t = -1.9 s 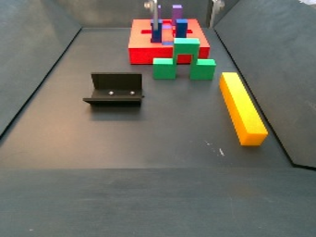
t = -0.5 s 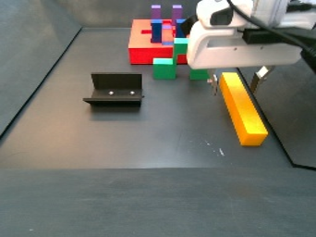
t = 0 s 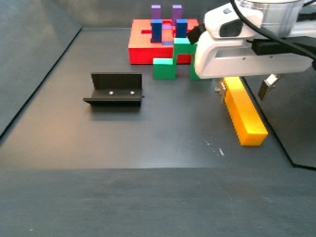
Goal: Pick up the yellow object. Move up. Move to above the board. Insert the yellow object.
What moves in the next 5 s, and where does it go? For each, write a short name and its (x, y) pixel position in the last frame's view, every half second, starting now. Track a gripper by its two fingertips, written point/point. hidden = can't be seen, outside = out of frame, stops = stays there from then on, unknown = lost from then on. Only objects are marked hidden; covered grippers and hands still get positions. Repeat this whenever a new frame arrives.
long yellow bar: (240, 106) (240, 106) (240, 106) (240, 106) (240, 106) (243, 106) (245, 106) (247, 105) (248, 102) (250, 95) (265, 56)
gripper: (220, 100)/(259, 98) (220, 103)/(258, 101) (221, 105)/(259, 103) (221, 105)/(258, 104) (224, 105)/(260, 105) (224, 105)/(261, 105) (234, 105)/(251, 105) (234, 104)/(250, 104) (239, 101)/(256, 101) (236, 98)/(252, 98) (243, 63)/(262, 64)

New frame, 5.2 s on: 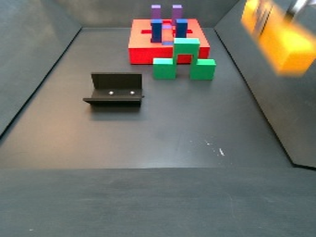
long yellow bar: (275, 33) hidden hidden hidden hidden hidden (160, 1) (168, 7) (170, 11) (170, 14) (170, 17)
gripper: (256, 34)/(277, 35) outside outside outside outside outside outside (160, 7)/(172, 8) (162, 8)/(174, 9) (160, 11)/(172, 11) (161, 15)/(173, 15)

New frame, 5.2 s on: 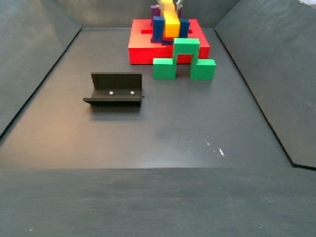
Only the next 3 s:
long yellow bar: (170, 18) (169, 23) (168, 27) stops
gripper: (162, 17)/(173, 17) (161, 22)/(173, 23) (160, 26)/(172, 26) stops

